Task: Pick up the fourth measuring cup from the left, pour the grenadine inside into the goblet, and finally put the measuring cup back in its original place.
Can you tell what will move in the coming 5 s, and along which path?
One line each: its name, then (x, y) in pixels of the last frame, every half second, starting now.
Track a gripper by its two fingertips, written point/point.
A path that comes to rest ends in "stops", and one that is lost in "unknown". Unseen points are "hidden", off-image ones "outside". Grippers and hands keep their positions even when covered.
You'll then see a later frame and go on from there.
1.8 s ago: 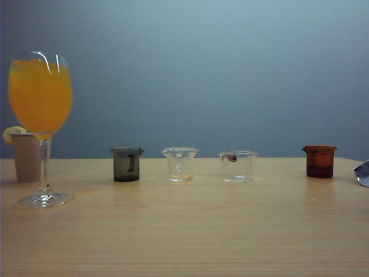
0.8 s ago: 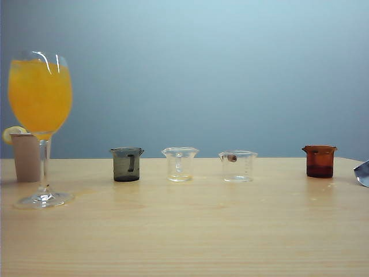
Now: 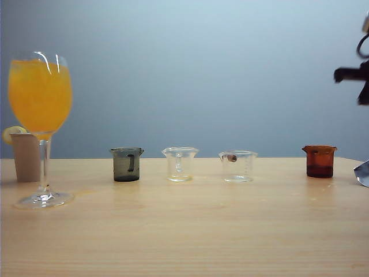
amber glass measuring cup: (320, 161) (320, 161) (320, 161) (320, 161) (321, 161) (318, 147) (307, 130) (272, 111) (221, 70) (169, 36) (128, 17)
robot's left gripper: outside (137, 9)/(137, 9) (142, 16)/(142, 16) (142, 16)/(142, 16) (142, 16)/(142, 16) (142, 16)/(142, 16) (142, 16)/(142, 16) (133, 20)/(133, 20) outside outside outside
robot's right gripper: (359, 99)/(360, 99) (332, 150)/(334, 150) (309, 158)/(352, 158) (295, 159)/(333, 160) (298, 165)/(336, 165) (305, 164)/(328, 164) (297, 134)/(319, 134) (259, 117)/(279, 116) (201, 77)/(222, 80) (157, 22)/(180, 29) (102, 10)/(126, 21)

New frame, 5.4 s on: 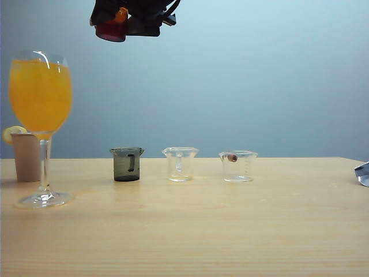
amber glass measuring cup: (113, 23) (100, 26) (85, 27) (80, 25) (81, 24) (80, 23) (77, 22) (74, 21) (71, 19) (67, 20) (65, 19)
robot's right gripper: (91, 18)/(115, 28) (74, 27)/(99, 33) (64, 25)/(89, 30) (48, 18)/(75, 24) (58, 25)/(84, 29) (57, 23)/(81, 23) (53, 23)/(75, 18) (53, 23)/(73, 14) (53, 21)/(72, 10) (52, 26)/(69, 12) (53, 27)/(68, 11)

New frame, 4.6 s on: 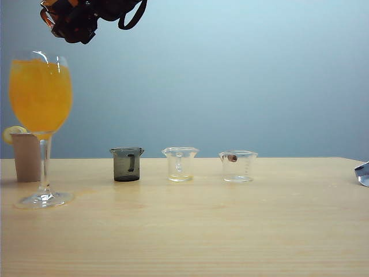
amber glass measuring cup: (67, 20) (65, 19) (63, 17) (62, 15) (60, 12) (54, 9) (56, 8) (58, 7) (58, 4) (59, 3) (56, 2)
robot's right gripper: (52, 26)/(69, 12) (53, 27)/(68, 10) (54, 28)/(65, 7) (55, 28)/(64, 7) (50, 24)/(59, 1) (46, 22)/outside (47, 23)/outside (51, 24)/outside (51, 18)/outside (52, 18)/outside (47, 15)/outside

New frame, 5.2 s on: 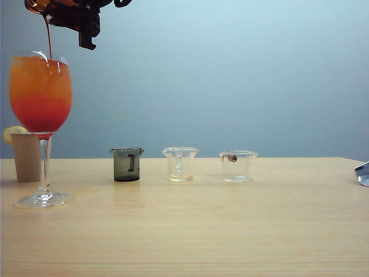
robot's right gripper: (48, 15)/outside (44, 14)/outside (48, 16)/outside (48, 15)/outside (46, 9)/outside (47, 8)/outside (48, 7)/outside (48, 6)/outside (45, 4)/outside (40, 0)/outside (38, 1)/outside

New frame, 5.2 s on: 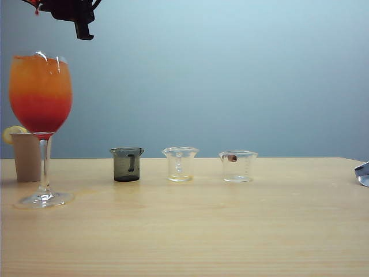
amber glass measuring cup: (48, 0) (46, 3) (73, 11) (111, 15) (171, 28) (235, 39) (294, 86) (295, 134) (291, 155) (289, 161) (287, 164)
robot's right gripper: (38, 1)/outside (43, 19)/outside (65, 9)/(85, 2) (83, 9)/(103, 19) (157, 31)/(173, 38) (218, 42)/(234, 46) (274, 94)/(297, 96) (279, 145)/(302, 145) (274, 153)/(295, 153) (273, 167)/(293, 166) (269, 168)/(291, 168)

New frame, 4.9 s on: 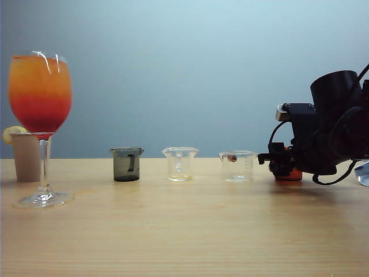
robot's right gripper: (271, 168)/(291, 167) (261, 167)/(296, 168) (268, 154)/(305, 156) (301, 129)/(310, 131) (336, 67)/(337, 68) outside outside outside outside outside outside

